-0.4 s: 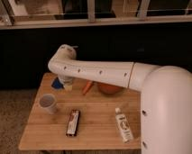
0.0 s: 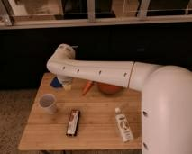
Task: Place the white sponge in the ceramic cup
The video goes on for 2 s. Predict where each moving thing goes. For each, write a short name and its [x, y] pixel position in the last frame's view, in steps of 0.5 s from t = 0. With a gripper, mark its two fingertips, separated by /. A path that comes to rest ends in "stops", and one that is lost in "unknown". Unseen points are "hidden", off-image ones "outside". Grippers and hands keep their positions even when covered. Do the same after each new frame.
blue sponge: [57, 83] [54, 89] [49, 96] [47, 97] [46, 98]
robot's right gripper: [67, 86]/[67, 84] [64, 90]/[63, 89] [59, 95]/[58, 94] [58, 101]/[53, 92] [59, 105]/[49, 89]

